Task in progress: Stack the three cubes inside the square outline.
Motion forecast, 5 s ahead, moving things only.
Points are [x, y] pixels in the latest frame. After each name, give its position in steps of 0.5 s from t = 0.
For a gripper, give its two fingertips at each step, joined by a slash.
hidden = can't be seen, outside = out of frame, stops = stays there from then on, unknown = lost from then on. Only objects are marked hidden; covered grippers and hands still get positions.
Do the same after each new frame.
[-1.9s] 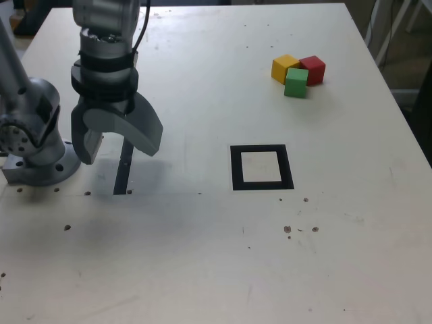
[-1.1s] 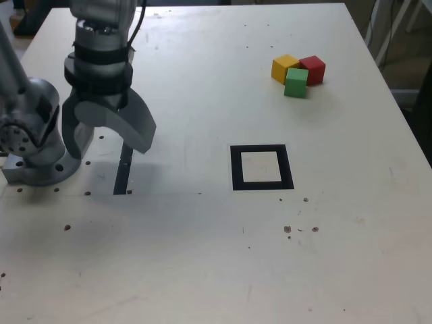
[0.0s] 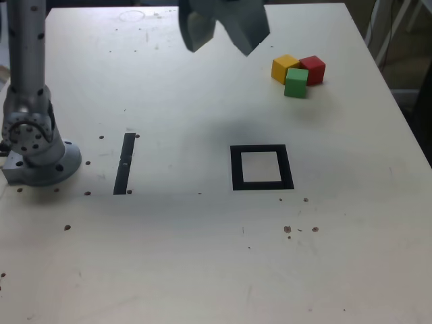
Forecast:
gripper: [257, 71]/[207, 45] [312, 45]/[265, 23] [335, 43]/[292, 20] [335, 56]/[306, 28] [335, 63]/[311, 32] [319, 76]/[299, 43] [329, 85]/[310, 53] [330, 88]/[311, 57] [326, 88]/[309, 60] [323, 87]/[310, 65] [320, 83]/[310, 68]

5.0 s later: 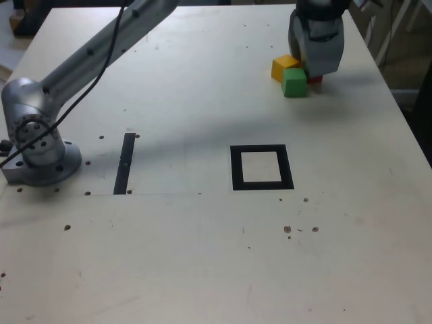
red cube: [311, 70] [308, 65] [304, 54] [292, 45] [269, 53] [245, 89] [221, 124] [238, 137] [249, 147] [254, 152] [258, 156]
gripper: [320, 83]/[310, 68] [318, 80]/[309, 68] [318, 65]/[309, 52] [307, 54]/[296, 41] [264, 63]/[249, 51] [202, 99]/[182, 87] [237, 130]/[213, 126] [256, 140]/[232, 139] [263, 151]/[240, 151] [272, 155]/[249, 155] [282, 159]/[247, 158]

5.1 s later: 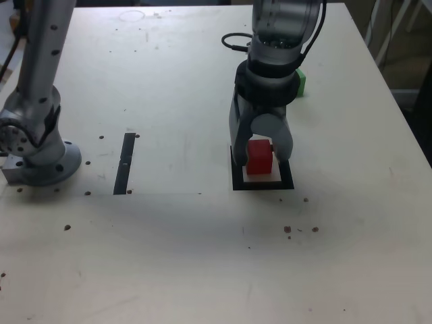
gripper: [291, 159]/[246, 157] [294, 155]/[237, 150] [301, 122]/[244, 118] [296, 73]/[245, 77] [299, 52]/[253, 57] [302, 50]/[260, 54] [301, 63]/[260, 64] [306, 74]/[266, 74] [293, 75]/[268, 75] [292, 79]/[270, 78] [289, 78]/[271, 77]

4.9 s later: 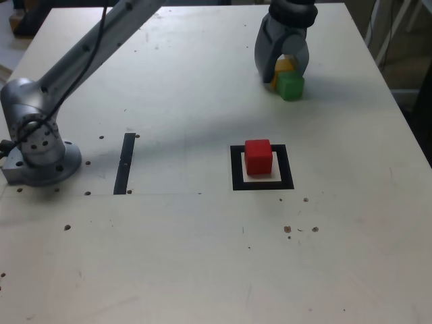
yellow cube: [283, 74] [281, 57] [262, 53] [243, 88] [232, 113] [244, 122] [256, 127] [262, 129] [260, 132] [257, 136] [259, 138]
gripper: [289, 79]/[270, 78] [289, 63]/[269, 62] [272, 62]/[249, 59] [255, 98]/[229, 91] [246, 122]/[219, 116] [268, 134]/[240, 130] [275, 138]/[248, 134] [276, 136]/[249, 132] [274, 140]/[248, 136] [272, 144]/[244, 139] [293, 144]/[238, 133]

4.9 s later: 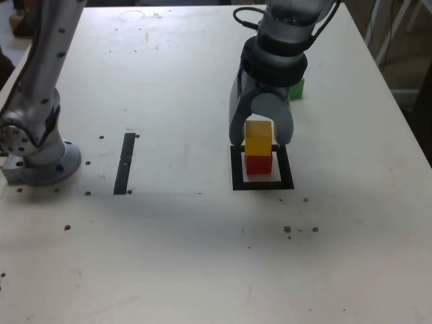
green cube: [290, 85] [290, 85] [290, 85] [290, 85] [290, 85] [290, 85] [289, 85] [273, 78] [253, 70] [232, 69] [235, 87]
gripper: [293, 145]/[241, 136] [298, 129]/[239, 119] [301, 88]/[247, 83] [308, 76]/[260, 72] [316, 80]/[272, 76] [309, 91]/[274, 89] [291, 93]/[274, 91] [283, 93]/[276, 92] [270, 67]/[261, 66] [228, 80]/[218, 77] [236, 99]/[226, 96]

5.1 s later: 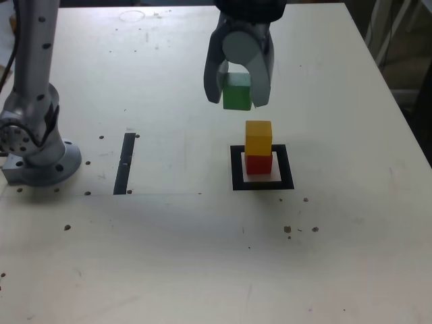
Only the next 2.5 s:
green cube: [237, 91] [247, 107] [254, 115] stops
gripper: [238, 102]/[227, 99] [247, 116]/[236, 114] [260, 127]/[245, 123] [301, 139]/[241, 120] [295, 115]/[231, 99] [253, 100]/[189, 84]

